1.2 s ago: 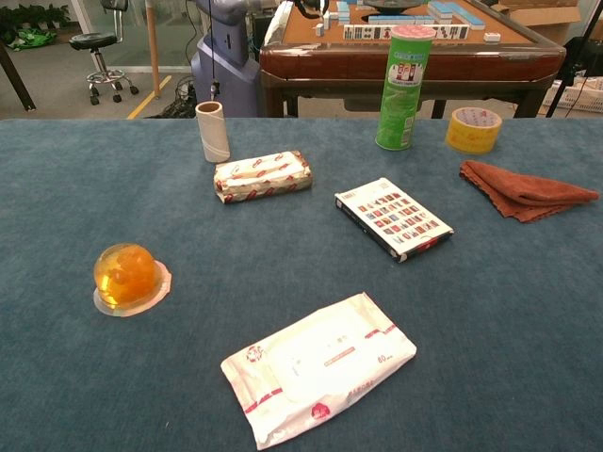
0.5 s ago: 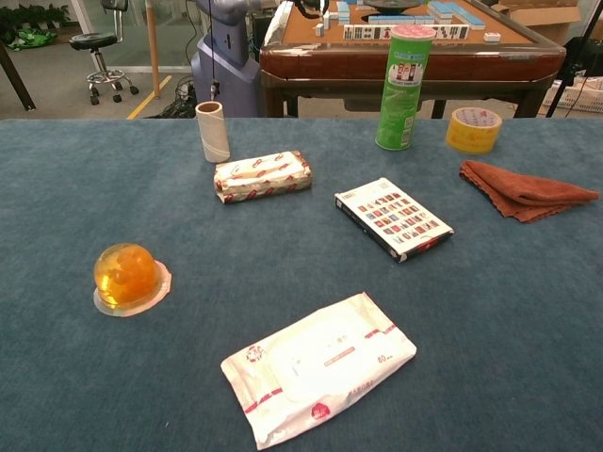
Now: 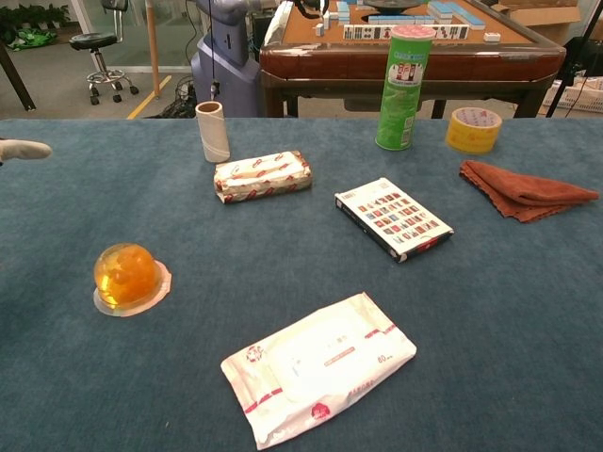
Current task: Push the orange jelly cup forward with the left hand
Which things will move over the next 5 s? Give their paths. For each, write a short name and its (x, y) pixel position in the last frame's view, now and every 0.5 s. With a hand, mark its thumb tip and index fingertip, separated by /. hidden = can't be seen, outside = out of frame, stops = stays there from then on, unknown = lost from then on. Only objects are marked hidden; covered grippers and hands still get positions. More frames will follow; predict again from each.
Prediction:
orange jelly cup: (129, 280) (129, 280) (129, 280) (143, 273) (166, 258) (188, 247) (213, 237) (229, 233) (236, 233) (236, 233) (254, 234)
left robot hand: (0, 254)/(50, 152) (40, 287)/(106, 189) (86, 279)/(144, 186) (114, 280)/(170, 186) (136, 262)/(187, 170) (160, 248)/(204, 157) (188, 238)/(230, 147) (207, 237)/(248, 146) (200, 230)/(240, 141) (198, 223)/(237, 137) (224, 225)/(264, 134)

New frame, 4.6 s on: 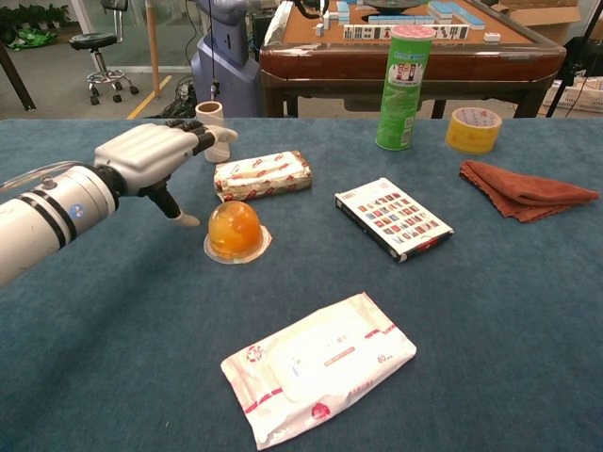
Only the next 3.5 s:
orange jelly cup: (236, 233) (258, 234) (277, 236) (285, 236) stops
left robot hand: (198, 222)/(236, 137) (231, 226)/(271, 134) (263, 232)/(308, 138) (255, 225)/(305, 125) (141, 206)/(194, 96) outside outside outside

